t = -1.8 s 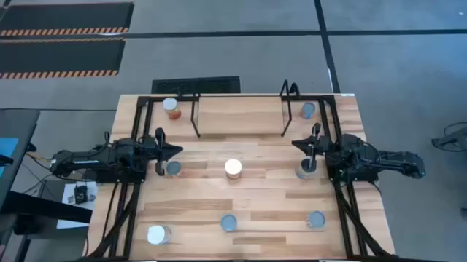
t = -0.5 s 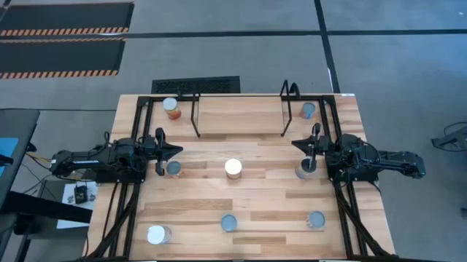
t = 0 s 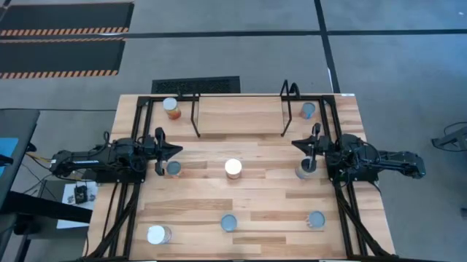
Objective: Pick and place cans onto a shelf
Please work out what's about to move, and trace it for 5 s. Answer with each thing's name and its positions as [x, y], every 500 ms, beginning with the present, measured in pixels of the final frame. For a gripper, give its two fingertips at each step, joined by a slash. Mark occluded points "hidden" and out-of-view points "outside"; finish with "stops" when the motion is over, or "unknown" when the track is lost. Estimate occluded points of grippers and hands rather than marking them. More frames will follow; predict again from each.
small can with pink label: [174, 169] [174, 169] [174, 169] [174, 169] hidden hidden hidden [221, 142] hidden hidden hidden
robot's left gripper: [183, 149]/[183, 149] [183, 146]/[183, 146] [185, 156]/[185, 156] [195, 161]/[195, 161] [183, 165]/[184, 170] [177, 169]/[180, 175] [190, 171]/[190, 171] [224, 145]/[224, 145] [227, 111]/[227, 111] [222, 101]/[222, 101] [220, 99]/[220, 99]

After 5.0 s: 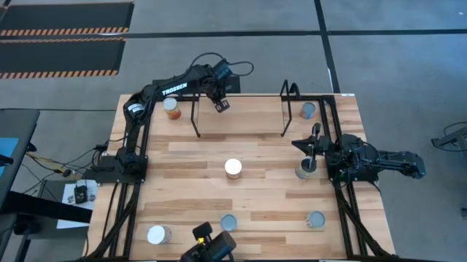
robot's left gripper: [220, 99]/[220, 99] [222, 100]/[222, 100] [222, 101]/[222, 101] [222, 103]/[222, 103] [221, 102]/[223, 105] [222, 92]/[223, 96] [236, 104]/[236, 104] [217, 124]/[217, 124] [203, 135]/[203, 135] [196, 138]/[196, 138] [194, 138]/[194, 138]

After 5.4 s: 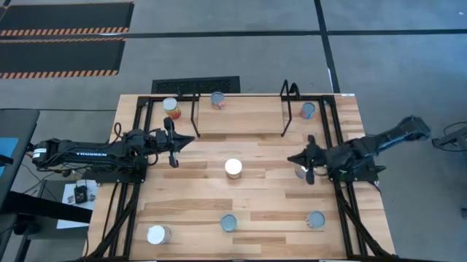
tall can with blue label: [305, 169] [305, 169] [305, 169] hidden hidden [281, 164] [263, 138] [242, 106] [239, 99] stops
robot's right gripper: [288, 161]/[288, 160] [307, 174]/[308, 171] [308, 174]/[311, 166] [306, 174]/[307, 168] [304, 169]/[304, 168] [293, 167]/[293, 167] [254, 132]/[254, 132] [244, 105]/[244, 105] [241, 99]/[241, 99] stops

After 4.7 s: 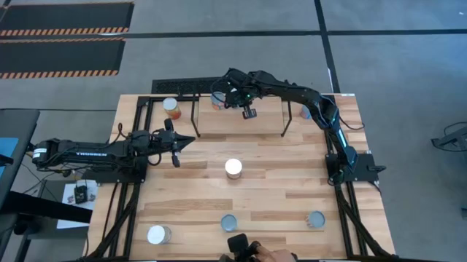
robot's left gripper: [195, 138]/[195, 138] [195, 138]/[195, 138] [195, 139]/[195, 139] [196, 140]/[196, 140] [196, 141]/[196, 141] [196, 145]/[196, 145] [201, 153]/[201, 153] [202, 158]/[202, 158] [207, 159]/[207, 159] [210, 161]/[210, 161] [211, 167]/[211, 167]
robot's right gripper: [240, 102]/[239, 100] [238, 102]/[237, 100] [230, 103]/[230, 103] [213, 114]/[213, 114] [227, 122]/[227, 121] [238, 144]/[238, 143] [233, 166]/[233, 166] [238, 171]/[237, 168] [239, 173]/[239, 168] [235, 179]/[233, 171] [234, 173]/[233, 170]

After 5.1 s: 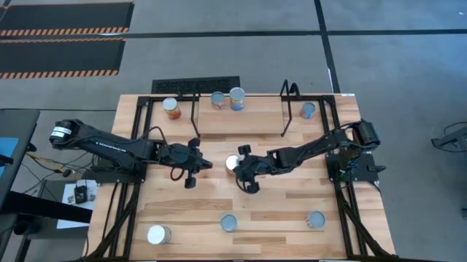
tall can with orange-red label: [233, 165] [241, 154] [254, 113] [254, 102] stops
robot's right gripper: [234, 172]/[233, 171] [241, 161]/[241, 161] [253, 113]/[253, 113] [249, 102]/[249, 102] [250, 100]/[250, 100] [250, 101]/[251, 97] [257, 107]/[257, 106] [253, 150]/[253, 149] [252, 191]/[252, 191] [242, 216]/[242, 213] [242, 226]/[236, 218]

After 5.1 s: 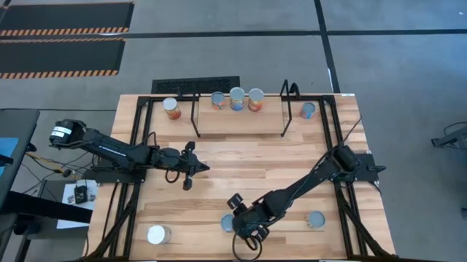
robot's right gripper: [241, 226]/[235, 219] [238, 229]/[233, 224] [236, 221]/[235, 221] [243, 195]/[243, 195] [248, 178]/[248, 178] [246, 179]/[247, 174] [245, 180]/[245, 173] [249, 180]/[249, 174] [251, 176]/[251, 175] [260, 124]/[260, 124] [267, 112]/[267, 112]

